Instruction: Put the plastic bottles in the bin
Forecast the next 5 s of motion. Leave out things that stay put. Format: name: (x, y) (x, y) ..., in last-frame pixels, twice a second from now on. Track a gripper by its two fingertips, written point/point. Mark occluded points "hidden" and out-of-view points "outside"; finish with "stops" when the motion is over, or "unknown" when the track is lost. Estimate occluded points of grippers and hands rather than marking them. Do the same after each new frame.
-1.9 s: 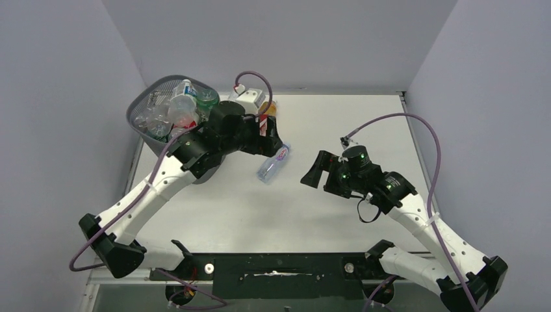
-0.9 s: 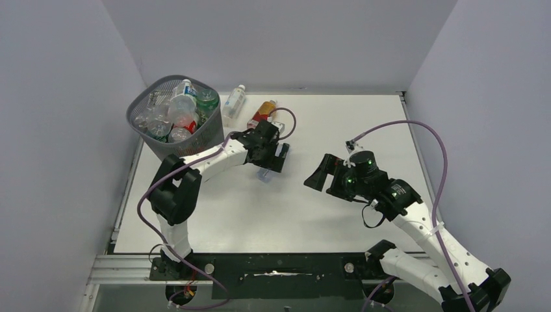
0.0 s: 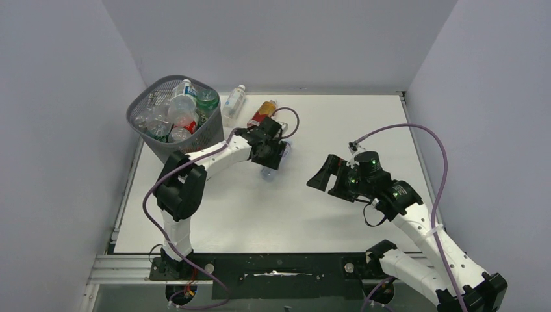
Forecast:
clear bottle with purple label: (275, 160) (285, 108) (282, 96) (217, 65) (162, 42) (159, 62) (158, 66) (158, 66) (159, 66) (161, 75) hidden
robot's left gripper: (266, 164)/(276, 168) (271, 118)/(284, 122) (266, 107)/(279, 110) (234, 73)/(248, 74) (146, 62)/(159, 56) (152, 79)/(165, 75) (153, 83)/(166, 80) (154, 83)/(167, 82) (153, 84)/(170, 82) stops

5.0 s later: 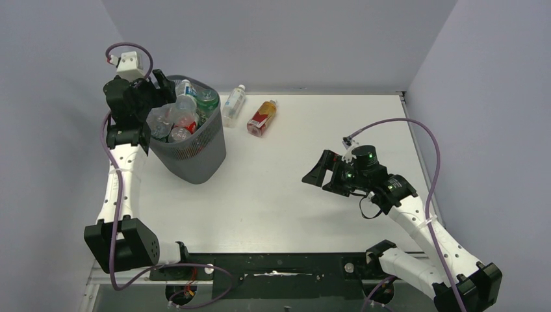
robot's left gripper: (151, 85)/(173, 82) (146, 81)/(170, 78) (137, 70)/(165, 65) (139, 67)/(167, 61) (141, 72)/(169, 66) (173, 59)/(201, 56) (194, 60)/(222, 60) (248, 78)/(274, 82) (262, 99)/(286, 106) (260, 107)/(281, 115) (259, 105)/(280, 114)
robot's right gripper: (303, 179)/(323, 186) (304, 180)/(323, 186) (305, 180)/(325, 186) (307, 181)/(327, 186) (308, 182)/(328, 186) (309, 180)/(329, 184) (338, 126)/(358, 131) (332, 148)/(350, 153) (331, 151)/(348, 157) (330, 155)/(347, 162) (330, 159)/(347, 165)

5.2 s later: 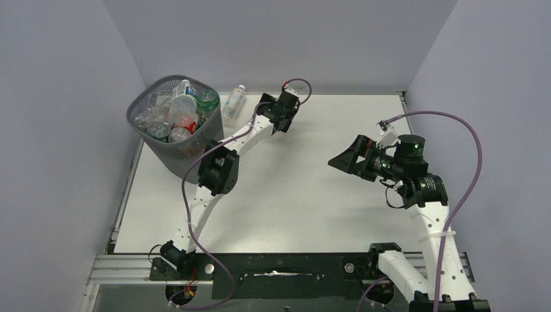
amber bottle with red label: hidden hidden (267, 119) (283, 115) (265, 58) (200, 53) (157, 62) (162, 69) (163, 71) (161, 75) (162, 76)
robot's left gripper: (257, 114)/(277, 124) (250, 111)/(270, 120) (254, 118)/(268, 125) (268, 117)/(284, 124) (258, 67)/(281, 73) (152, 48)/(177, 45) (146, 71)/(167, 67) (152, 76)/(172, 75) (148, 80)/(172, 78) (147, 84)/(170, 82) (146, 85)/(170, 84)
robot's right gripper: (330, 161)/(347, 168) (329, 164)/(345, 171) (327, 166)/(343, 174) (328, 167)/(343, 174) (326, 169)/(341, 176) (315, 175)/(330, 182) (310, 171)/(326, 179) (306, 169)/(322, 177) (303, 170)/(318, 177) (298, 173)/(315, 180) (295, 176)/(312, 182)

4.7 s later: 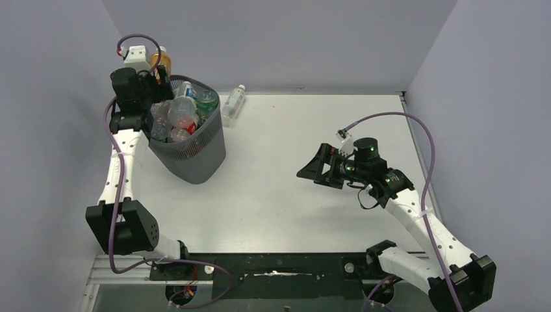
amber bottle with red label: (160, 76) (163, 76) (154, 82) (155, 85) (160, 88) (159, 90) (158, 91) (158, 91) (158, 91) (166, 91) (184, 89)
grey mesh bin: (178, 128) (178, 128) (178, 129) (178, 130) (178, 131) (177, 132) (177, 132) (177, 132) (179, 132) (187, 132) (204, 129)
robot's left gripper: (146, 85)/(169, 83) (148, 85)/(172, 85) (138, 98)/(167, 98) (135, 97)/(167, 96) (134, 92)/(167, 91) (116, 97)/(150, 91) (86, 115)/(116, 99) (98, 111)/(125, 94) (97, 125)/(122, 107) (106, 129)/(126, 112) (135, 117)/(154, 106)
robot's right gripper: (298, 174)/(314, 180) (293, 179)/(310, 184) (289, 182)/(307, 188) (284, 185)/(302, 190) (281, 187)/(299, 191) (281, 186)/(299, 190) (268, 156)/(287, 160) (250, 110)/(266, 117) (260, 138)/(276, 145) (265, 147)/(282, 151) (273, 147)/(292, 152)

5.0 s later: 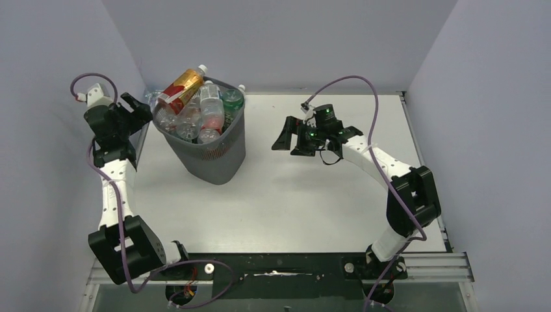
amber bottle with red label: (182, 90) (213, 87) (239, 86) (255, 85) stops
grey mesh bin: (201, 129) (235, 125) (263, 121) (281, 117) (286, 116) stops
robot's left gripper: (131, 118)/(149, 107) (181, 134)/(199, 127) (211, 138)/(230, 134) (234, 130)/(252, 128) (200, 119)/(219, 115) (158, 127)/(171, 123) (155, 126)/(168, 126) (145, 118)/(162, 121) (134, 113)/(150, 116) stops
robot's right gripper: (273, 148)/(291, 152) (285, 154)/(304, 157) (298, 172)/(317, 174) (299, 177)/(319, 180) (295, 178)/(315, 182) (287, 191)/(305, 191) (293, 211)/(307, 210) (292, 216)/(306, 217) (289, 216)/(303, 219) stops

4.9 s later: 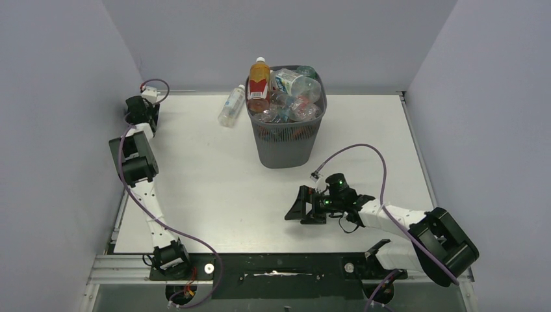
clear bottle with purple label: hidden hidden hidden hidden hidden hidden (174, 67) (212, 54) (257, 48) (278, 62) (283, 75)
robot's left gripper: (134, 116)/(148, 118) (137, 113)/(148, 115) (139, 114)/(147, 115) (141, 114)/(149, 115) (142, 116)/(149, 117) (153, 115)/(161, 115) (169, 95)/(177, 94) (195, 90)/(202, 88) (264, 83)/(269, 82) (279, 92)/(283, 88) (280, 103)/(284, 98)
robot's right gripper: (285, 217)/(300, 221) (283, 216)/(298, 221) (282, 215)/(296, 220) (282, 214)/(296, 218) (285, 214)/(299, 216) (287, 218)/(303, 219) (288, 215)/(305, 214) (292, 211)/(310, 210) (289, 201)/(309, 200) (292, 200)/(312, 199) (296, 200)/(315, 199)

